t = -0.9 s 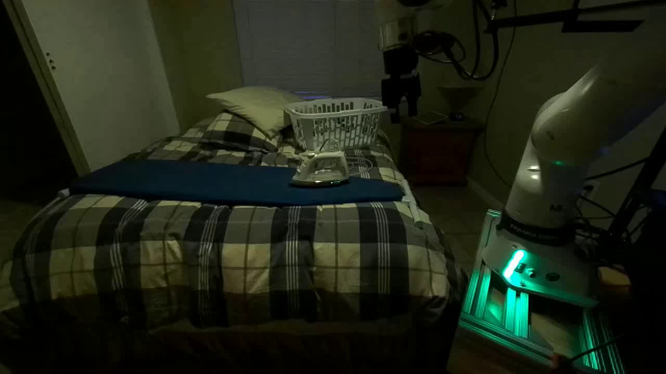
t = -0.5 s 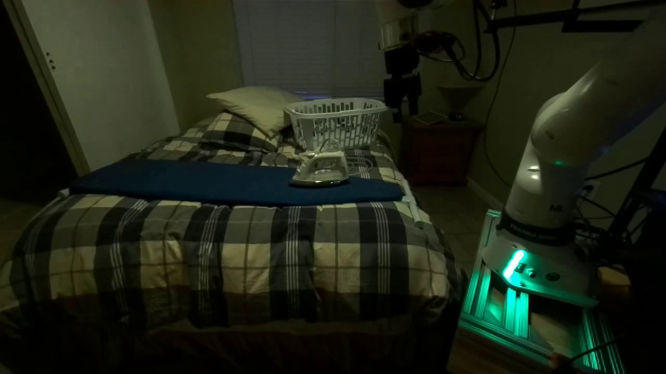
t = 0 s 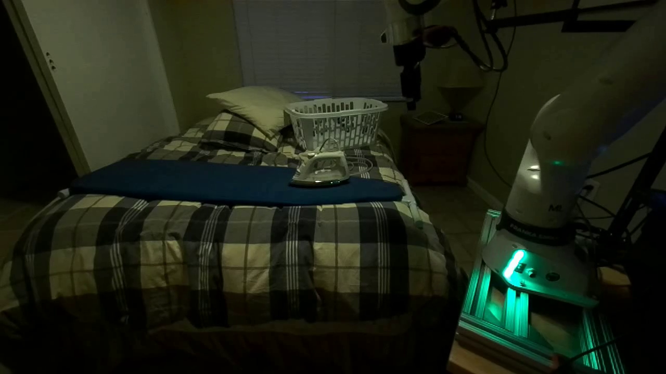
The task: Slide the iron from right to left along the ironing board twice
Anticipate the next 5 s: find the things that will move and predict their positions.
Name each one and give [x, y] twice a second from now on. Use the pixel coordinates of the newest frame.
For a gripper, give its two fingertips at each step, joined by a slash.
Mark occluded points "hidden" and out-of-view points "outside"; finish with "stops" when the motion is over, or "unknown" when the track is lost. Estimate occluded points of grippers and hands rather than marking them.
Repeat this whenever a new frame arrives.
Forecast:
gripper: [417, 99]/[412, 109] [397, 95]/[397, 105] [396, 94]/[395, 105] [373, 99]/[374, 110] [352, 114]/[355, 122] [337, 128]/[341, 136] [330, 136]/[334, 144] [326, 143]/[330, 151] [322, 150]/[326, 158] stops

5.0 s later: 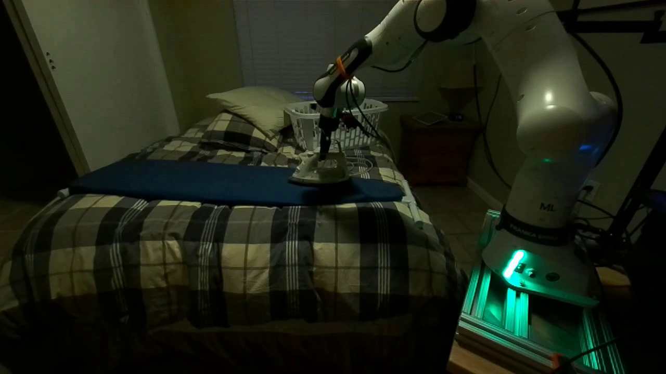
white clothes iron: [322, 168] [334, 172] [355, 175] [365, 177] [352, 177] [335, 179] [321, 181] [330, 179] [346, 177] [353, 176] [359, 175]
gripper: [323, 156]/[323, 159] [335, 158]/[335, 161] [359, 161]/[359, 164] [368, 162]/[368, 165] [359, 162]/[360, 165] [336, 165]/[338, 168] [319, 166]/[321, 169] [327, 164]/[329, 167] [354, 164]/[355, 167] [369, 162]/[368, 165] [362, 160]/[362, 163]

